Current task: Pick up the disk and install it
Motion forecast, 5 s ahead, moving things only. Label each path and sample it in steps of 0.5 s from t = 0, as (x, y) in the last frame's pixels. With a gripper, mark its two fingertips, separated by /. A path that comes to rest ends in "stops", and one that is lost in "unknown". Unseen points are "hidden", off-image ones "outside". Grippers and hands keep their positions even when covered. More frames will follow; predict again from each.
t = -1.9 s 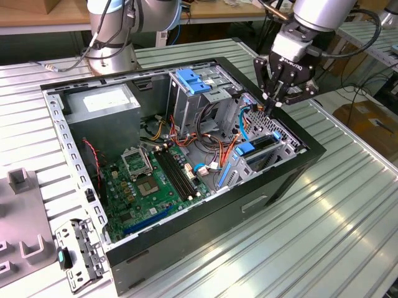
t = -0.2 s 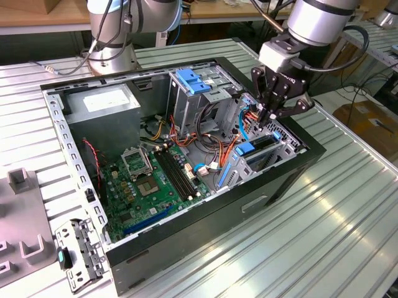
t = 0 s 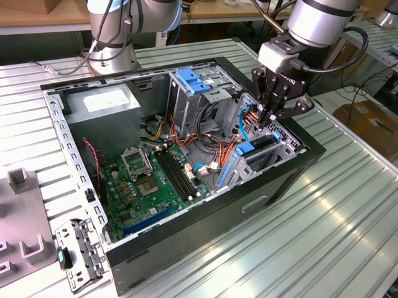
multicolored SATA power cable: (252, 118) (254, 120) (254, 121) (254, 122) (254, 123) stops
gripper: (263, 120)/(266, 122) (266, 124)/(268, 126) (266, 126)/(268, 128) (266, 127)/(269, 129) (266, 127)/(268, 129) (267, 128)/(269, 130) (267, 129)/(269, 132) stops

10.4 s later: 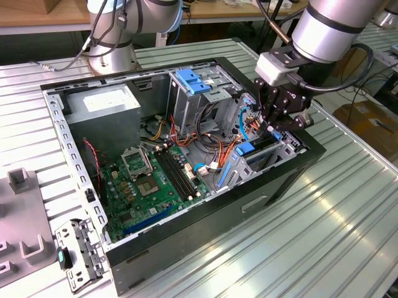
gripper: (263, 132)/(263, 132) (265, 128)/(265, 128) (265, 120)/(265, 120) (263, 116)/(263, 116) (260, 108)/(260, 109) (256, 104)/(257, 104) (256, 102)/(256, 103) (257, 105)/(259, 107) (253, 101)/(258, 105) stops

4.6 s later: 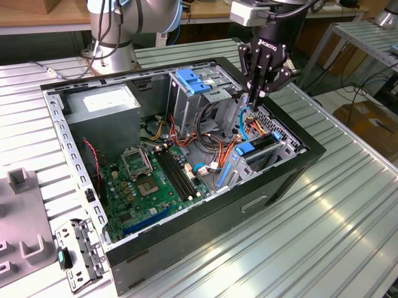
gripper: (253, 101)/(258, 104) (251, 101)/(256, 104) (251, 105)/(256, 108) (253, 109)/(255, 111) (253, 110)/(255, 111) (253, 110)/(255, 111) (252, 110)/(256, 112) (253, 110)/(255, 112) (252, 111)/(254, 112) (247, 113)/(249, 115) (245, 114)/(247, 116)

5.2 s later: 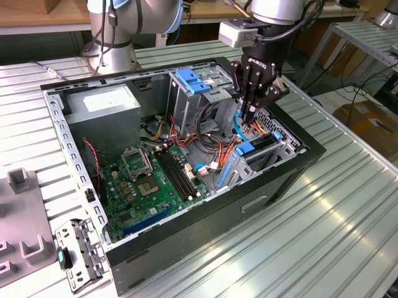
blue SATA data cable: (240, 125) (242, 126) (243, 126) (245, 127) stops
gripper: (246, 116)/(248, 117) (251, 121)/(253, 123) (254, 126)/(257, 127) (257, 127)/(259, 128) (259, 127)/(261, 129) (261, 130)/(263, 132) stops

